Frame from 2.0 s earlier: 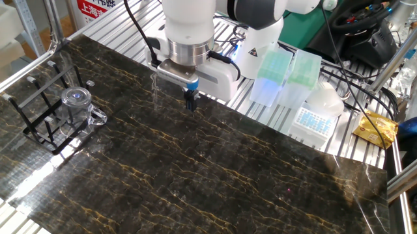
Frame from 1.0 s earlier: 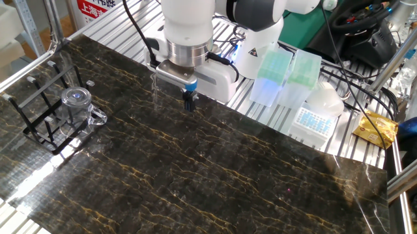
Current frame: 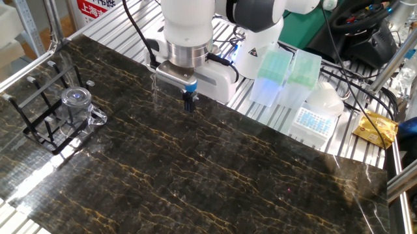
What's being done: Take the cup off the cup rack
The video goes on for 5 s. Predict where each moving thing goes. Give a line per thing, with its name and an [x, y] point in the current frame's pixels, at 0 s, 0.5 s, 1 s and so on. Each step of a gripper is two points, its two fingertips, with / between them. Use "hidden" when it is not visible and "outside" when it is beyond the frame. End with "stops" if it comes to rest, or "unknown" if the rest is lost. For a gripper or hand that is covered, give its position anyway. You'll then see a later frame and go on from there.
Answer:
gripper: [190, 110]/[190, 110] [190, 111]/[190, 111] [184, 111]/[184, 111] [171, 109]/[171, 109] [157, 113]/[157, 113] [153, 119]/[153, 119] [155, 121]/[155, 121] [157, 119]/[157, 119] [155, 120]/[155, 120] [145, 120]/[145, 120] [128, 116]/[128, 116]

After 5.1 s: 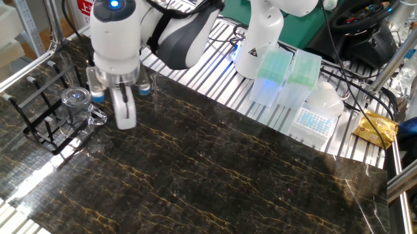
gripper: [122, 115]/[122, 115] [116, 116]/[116, 116] [117, 116]/[117, 116] [108, 115]/[108, 115] [102, 113]/[102, 113] [101, 112]/[101, 112] [101, 112]/[101, 112] [101, 112]/[101, 112] [106, 98]/[95, 122] [108, 92]/[98, 113] [106, 95]/[96, 115]

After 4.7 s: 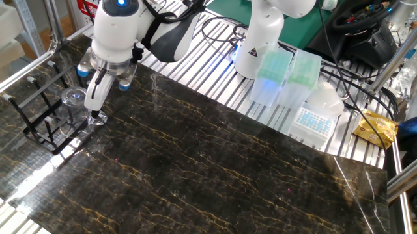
clear glass mug: [78, 112] [78, 112] [78, 112] [78, 112] [78, 112] [78, 112] [78, 112] [78, 112] [78, 111] [76, 108] [75, 104]
gripper: [107, 92]/[97, 113] [105, 95]/[96, 116] [102, 99]/[93, 120] [101, 102]/[92, 123] [100, 103]/[90, 124] [100, 103]/[90, 124] [100, 103]/[90, 124] [100, 103]/[90, 124] [95, 111]/[94, 114] [94, 108]/[92, 112] [92, 104]/[90, 108]

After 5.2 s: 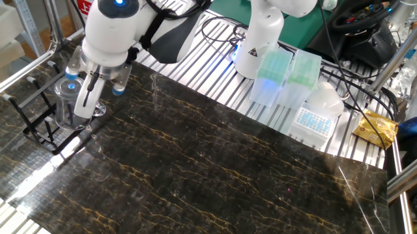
clear glass mug: [74, 103] [73, 98] [74, 93] [77, 92] [87, 103] [97, 113] [103, 124] [108, 139] [116, 142] stops
gripper: [92, 102]/[91, 106] [91, 97]/[90, 101] [93, 90]/[91, 94] [97, 88]/[96, 93] [105, 93]/[103, 97] [116, 105]/[115, 109] [121, 123]/[120, 127] [127, 135]/[127, 139] [134, 137]/[133, 141] stops

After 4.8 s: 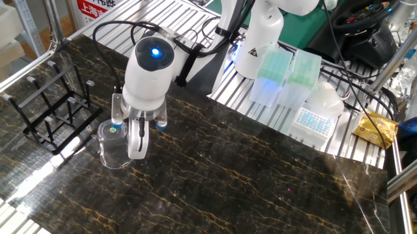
gripper: [132, 138]/[132, 142] [132, 138]/[132, 142] [133, 138]/[133, 142] [133, 138]/[133, 142] [133, 138]/[133, 142] [132, 138]/[132, 142] [132, 138]/[132, 142] [132, 138]/[132, 142] [132, 138]/[132, 142] [133, 127]/[133, 153] [137, 123]/[138, 149]

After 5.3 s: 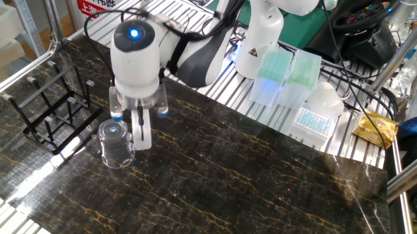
gripper: [140, 119]/[143, 146] [142, 116]/[148, 142] [142, 114]/[150, 140] [142, 114]/[150, 140] [142, 114]/[150, 140] [149, 123]/[149, 123] [159, 127]/[159, 127] [173, 128]/[173, 128] [181, 125]/[181, 125] stops

